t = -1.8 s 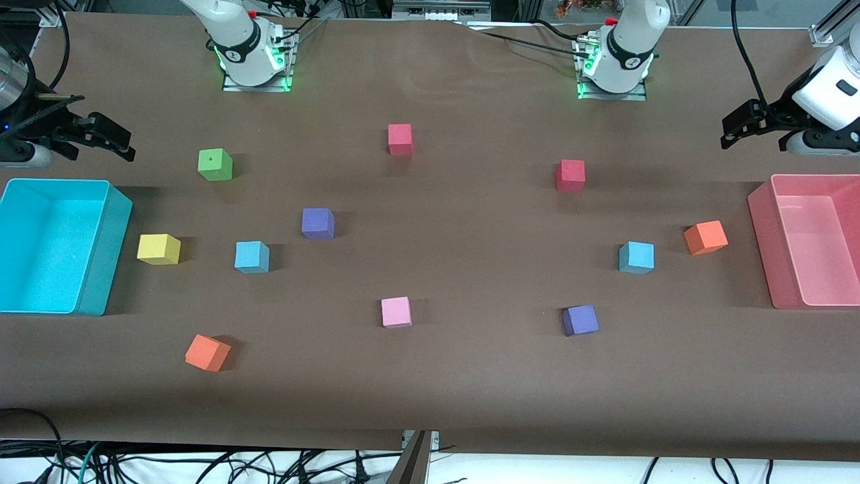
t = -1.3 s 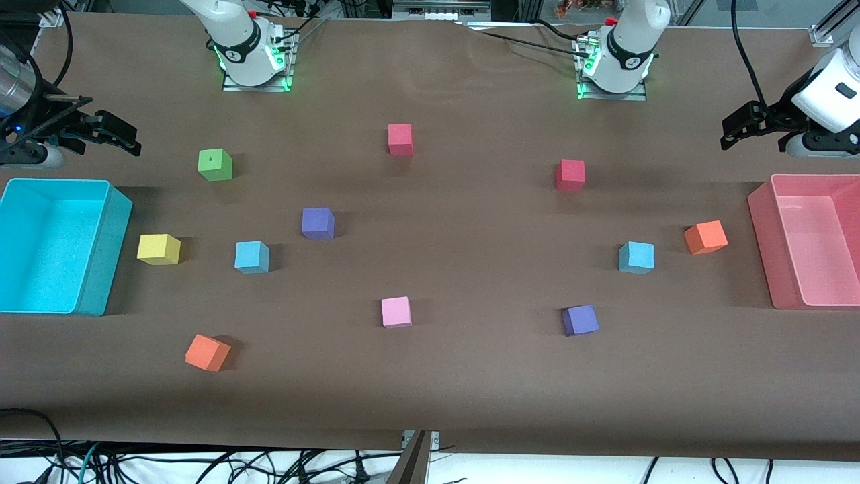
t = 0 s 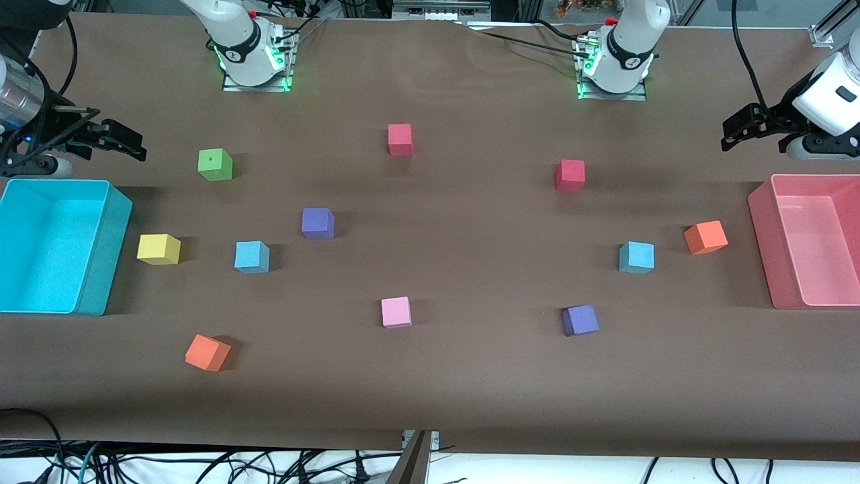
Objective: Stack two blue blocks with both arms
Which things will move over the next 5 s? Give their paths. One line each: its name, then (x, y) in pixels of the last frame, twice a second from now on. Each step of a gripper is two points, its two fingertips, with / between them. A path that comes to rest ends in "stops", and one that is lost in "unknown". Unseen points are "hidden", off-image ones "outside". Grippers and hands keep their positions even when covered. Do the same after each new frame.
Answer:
light blue block: (251, 257) (251, 257) (251, 257) (251, 257) (255, 252) (289, 247) (365, 239) (414, 234) stops
robot's left gripper: (725, 146)/(778, 147) (725, 146)/(778, 147) (725, 146)/(777, 147) (724, 147)/(776, 148) (723, 148)/(776, 148) (723, 148)/(776, 149) (725, 149)/(777, 149) (724, 149)/(776, 149) (721, 153)/(772, 153) (700, 191)/(747, 191) (663, 226)/(703, 226)
robot's right gripper: (93, 156)/(143, 157) (149, 192)/(193, 190) (200, 243)/(239, 240) (232, 260)/(267, 256) (241, 261)/(262, 259) (283, 245)/(306, 246) (389, 225)/(410, 230) (402, 234)/(428, 239) (387, 217)/(426, 214) (359, 211)/(394, 192) (356, 217)/(382, 192)

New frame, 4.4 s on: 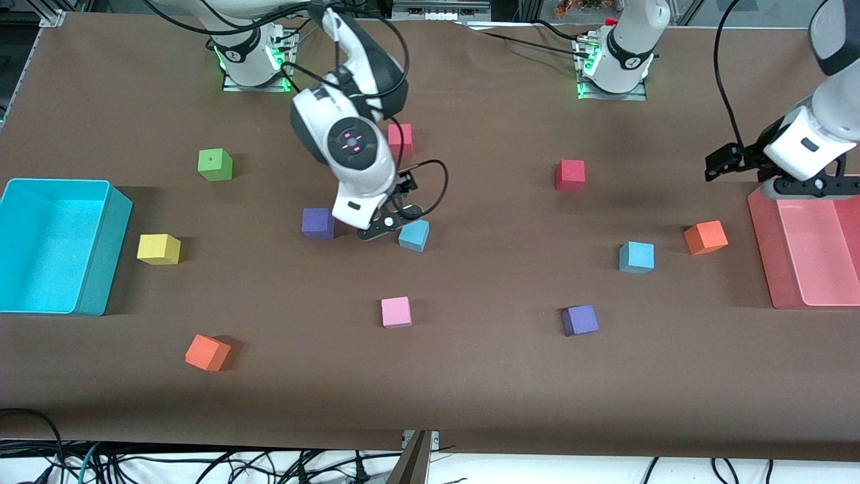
light blue block: (637, 257) (637, 257) (637, 257) (636, 258) (635, 261) (629, 257) (581, 240) (482, 219) (419, 215) hidden hidden
robot's left gripper: (708, 177)/(757, 177) (671, 219)/(713, 219) (644, 241)/(682, 242) (628, 252)/(664, 255) (621, 256)/(648, 258) (631, 258)/(654, 260) (578, 234)/(604, 235) (470, 212)/(495, 211) (414, 210)/(438, 208) (405, 218)/(428, 216) (402, 222)/(425, 222)
robot's right gripper: (364, 210)/(401, 195) (355, 216)/(384, 192) (362, 223)/(385, 195) (362, 229)/(382, 201) (383, 232)/(401, 202) (387, 239)/(404, 209) stops

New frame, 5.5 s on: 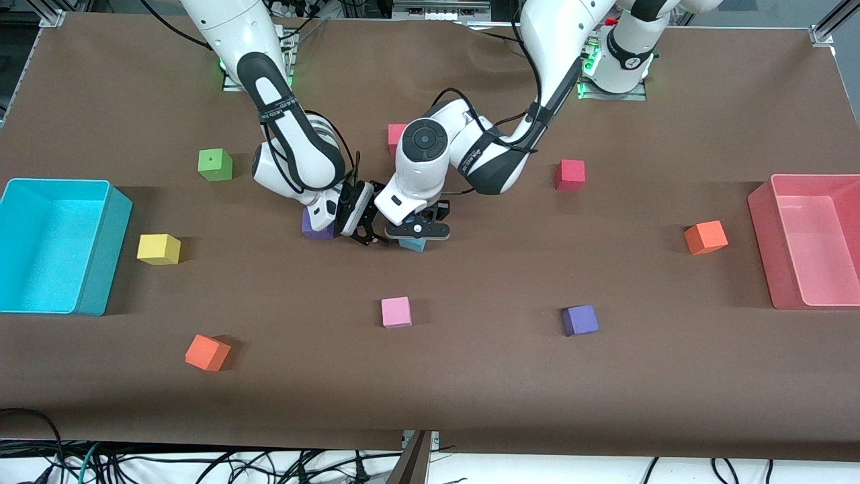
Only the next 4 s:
robot's left gripper: (402, 220)/(425, 221) (400, 220)/(423, 221) (395, 220)/(428, 221) (395, 226)/(433, 227) (436, 244)/(477, 239) (545, 221)/(589, 212) (658, 188)/(706, 182) (709, 156)/(762, 151) (711, 156)/(763, 151)
robot's right gripper: (387, 239)/(403, 208) (387, 239)/(403, 208) (387, 239)/(403, 208) (387, 239)/(403, 208) (376, 233)/(393, 202) (368, 225)/(385, 193) (306, 207)/(319, 173) (223, 207)/(248, 172) (104, 193)/(150, 172)

